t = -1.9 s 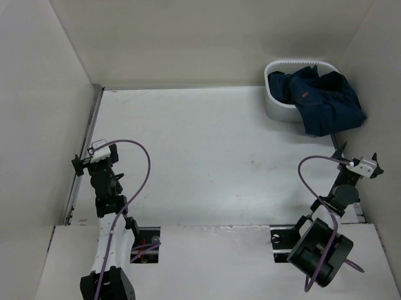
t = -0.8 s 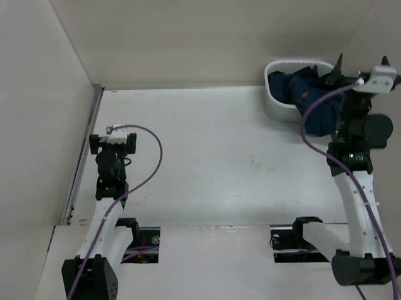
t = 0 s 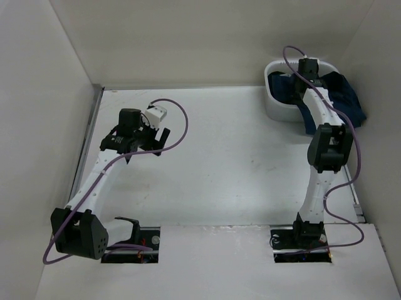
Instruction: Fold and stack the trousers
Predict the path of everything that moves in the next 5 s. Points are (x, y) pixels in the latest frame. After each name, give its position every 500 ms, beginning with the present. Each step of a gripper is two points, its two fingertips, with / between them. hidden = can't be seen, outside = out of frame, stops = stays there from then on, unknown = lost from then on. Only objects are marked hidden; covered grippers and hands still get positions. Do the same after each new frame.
dark blue jeans: (320, 99) (317, 45) (231, 90) (215, 122) (234, 139) (232, 139) (224, 135) (191, 139) (173, 151) (172, 157) (174, 158)
robot's left gripper: (145, 134)/(164, 145) (128, 126)/(151, 134) (115, 111)/(140, 114) (125, 99)/(148, 104) (149, 118)/(168, 130) (184, 152)/(198, 165) (213, 158)/(219, 164) (153, 112)/(155, 113) (171, 98)/(177, 106) (120, 112)/(136, 125) (88, 176)/(107, 182)
robot's right gripper: (300, 94)/(300, 94) (282, 12)/(282, 12) (174, 50)/(174, 50) (202, 83)/(202, 83) (273, 136)/(284, 152) (253, 156)/(272, 166) (235, 159)/(236, 160) (205, 153)/(205, 154) (231, 173)/(242, 182) (234, 148)/(252, 154) (245, 139)/(247, 140)

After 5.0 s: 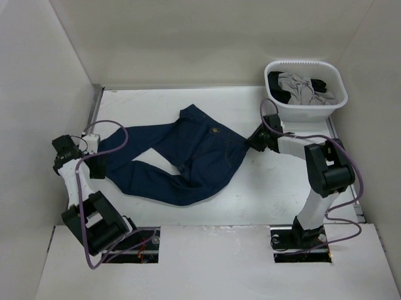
dark blue jeans: (174, 158) (174, 158) (184, 155) (195, 156) (197, 157) (201, 157) (205, 157) (204, 154) (205, 166) (207, 178) (209, 180)
robot's left gripper: (82, 174)/(102, 175) (85, 165)/(102, 165) (101, 164)/(102, 164) (107, 107)/(110, 109) (111, 116)/(126, 120) (91, 140)/(103, 137) (99, 139)/(112, 136) (103, 142)/(105, 142) (80, 170)/(82, 170) (78, 192)/(80, 193) (64, 166)/(81, 171)
robot's right gripper: (246, 141)/(251, 145) (238, 143)/(253, 154) (245, 151)/(245, 151) (270, 162)/(270, 162) (274, 168)/(274, 168) (279, 170)/(279, 170) (287, 171)/(287, 171) (291, 168)/(291, 168) (308, 169)/(308, 169) (313, 188)/(313, 188) (322, 175)/(329, 200)

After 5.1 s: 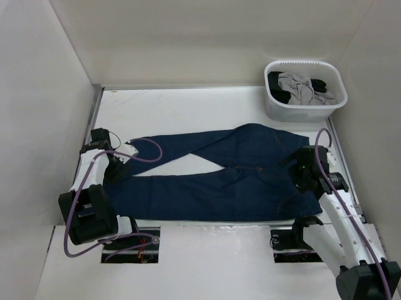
robot's left gripper: (101, 171)/(111, 182) (100, 169)/(107, 181) (99, 176)/(101, 184) (93, 164)/(93, 165) (99, 155)/(105, 166) (105, 161)/(110, 176) (99, 163)/(105, 177) (96, 149)/(104, 161) (91, 120)/(100, 133) (84, 145)/(91, 160) (87, 151)/(89, 155)
robot's right gripper: (280, 162)/(293, 180) (274, 164)/(286, 181) (285, 145)/(301, 160) (292, 140)/(310, 150) (300, 129)/(318, 138) (286, 142)/(299, 157) (295, 134)/(294, 154) (295, 136)/(294, 156) (297, 136)/(295, 156) (296, 138)/(295, 158) (299, 131)/(299, 151)

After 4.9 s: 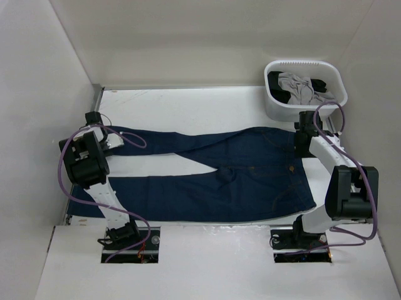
dark blue jeans: (204, 179) (204, 179) (204, 180) (204, 181) (204, 181) (204, 181) (204, 182) (198, 191) stops
robot's left gripper: (84, 147)/(89, 160) (88, 151)/(89, 152) (75, 147)/(76, 148) (75, 152)/(76, 153) (81, 151)/(83, 152) (80, 146)/(81, 147) (64, 143)/(65, 143) (52, 159)/(53, 160) (64, 184)/(66, 185) (65, 190)/(70, 195) (86, 158)/(92, 170)
robot's right gripper: (298, 130)/(298, 150) (296, 129)/(301, 149) (268, 127)/(286, 135) (251, 127)/(264, 140) (254, 125)/(258, 142) (252, 124)/(254, 138) (256, 137)/(256, 137) (262, 170)/(262, 170) (256, 202)/(268, 222) (248, 167)/(261, 185) (250, 185)/(270, 195)

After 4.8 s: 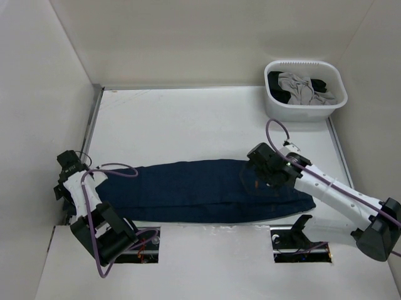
dark blue jeans: (195, 193) (195, 185) (195, 178) (197, 163) (198, 152) (198, 152) (198, 152) (198, 152) (202, 152) (209, 153) (209, 153)
robot's left gripper: (59, 198)/(68, 207) (129, 165)/(130, 177) (147, 150)/(145, 162) (151, 130)/(152, 142) (114, 134)/(121, 147) (76, 152)/(85, 163) (68, 153)/(79, 164) (67, 155)/(78, 165) (71, 160)/(80, 170) (82, 153)/(89, 163) (89, 158)/(94, 167)
robot's right gripper: (250, 166)/(268, 181) (243, 192)/(263, 201) (244, 183)/(261, 195) (242, 151)/(259, 161) (276, 139)/(292, 154) (290, 148)/(302, 163) (288, 150)/(298, 162) (295, 155)/(295, 155) (307, 146)/(307, 146) (312, 145)/(312, 145) (312, 145)/(312, 145)

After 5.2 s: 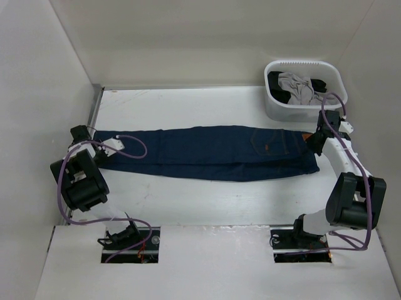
dark blue jeans: (209, 153) (209, 153) (209, 152) (209, 152) (210, 153) (211, 158) (213, 162) (211, 160) (214, 161) (203, 161) (191, 160)
robot's left gripper: (90, 157)/(94, 164) (88, 153)/(91, 160) (83, 148)/(86, 155) (89, 152)/(91, 157) (88, 151)/(89, 152) (82, 150)/(83, 151) (83, 159)/(88, 165) (72, 158)/(82, 169) (100, 136)/(110, 148) (103, 138)/(112, 149) (100, 140)/(110, 150)
robot's right gripper: (312, 147)/(312, 147) (312, 147)/(312, 147) (312, 147)/(312, 147) (312, 148)/(312, 148) (315, 146)/(315, 146) (323, 163)/(323, 163) (313, 174)/(319, 196) (308, 175)/(309, 182) (327, 165)/(327, 166) (272, 127)/(273, 127) (205, 140)/(206, 139)

